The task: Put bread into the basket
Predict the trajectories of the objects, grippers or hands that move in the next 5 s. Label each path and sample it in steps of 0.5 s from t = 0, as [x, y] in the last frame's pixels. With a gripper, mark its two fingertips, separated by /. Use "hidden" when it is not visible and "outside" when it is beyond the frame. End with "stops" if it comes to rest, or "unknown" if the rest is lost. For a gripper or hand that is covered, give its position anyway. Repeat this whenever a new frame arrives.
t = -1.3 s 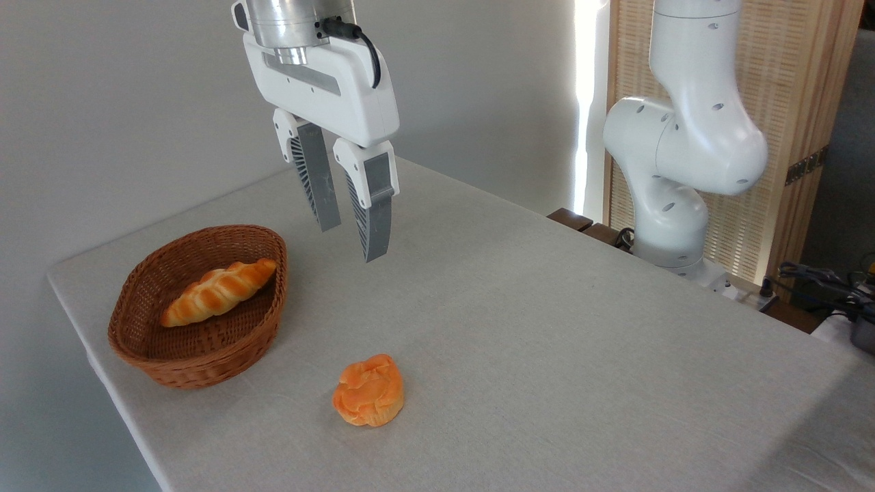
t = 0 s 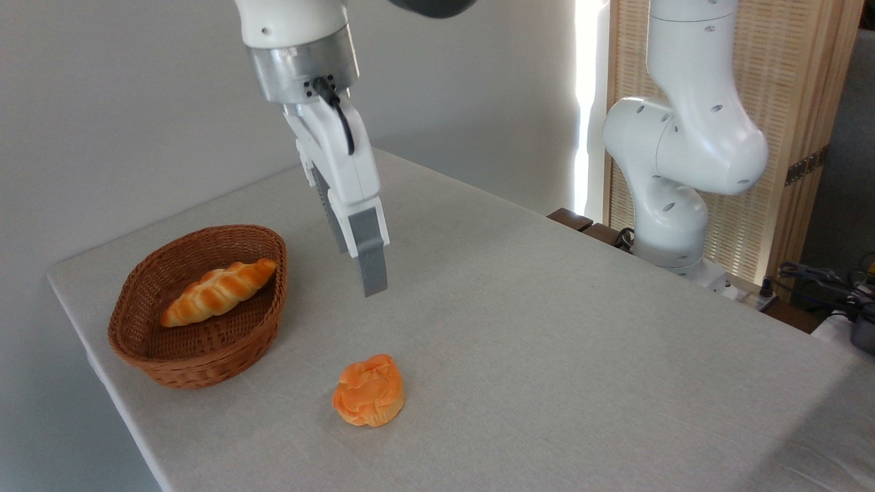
round orange bread bun: [369, 391] [369, 391] [369, 391] [369, 391] [368, 388] [368, 385] [346, 340] [274, 301] [215, 304] [215, 326] [227, 325]
white gripper with gray fingers: [376, 292]/[347, 250] [370, 346]/[353, 303] [362, 391]/[354, 347] [365, 403]/[359, 361] [367, 400]/[361, 369] [367, 395]/[361, 370] [346, 343]/[340, 321] [275, 301]/[268, 282] [220, 298]/[206, 277] [224, 306]/[201, 275] [255, 288]/[225, 256]

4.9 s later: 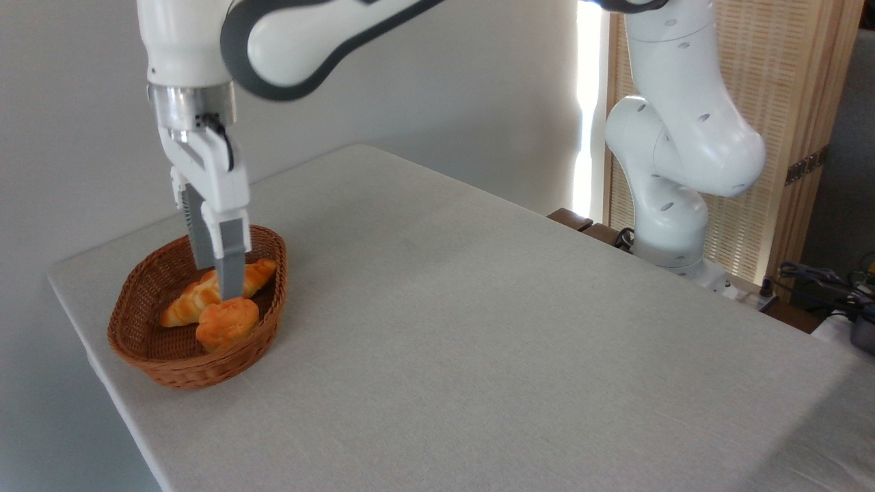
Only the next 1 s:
white gripper with gray fingers: [232, 298]/[206, 267] [343, 246]/[301, 212] [370, 250]/[325, 217]

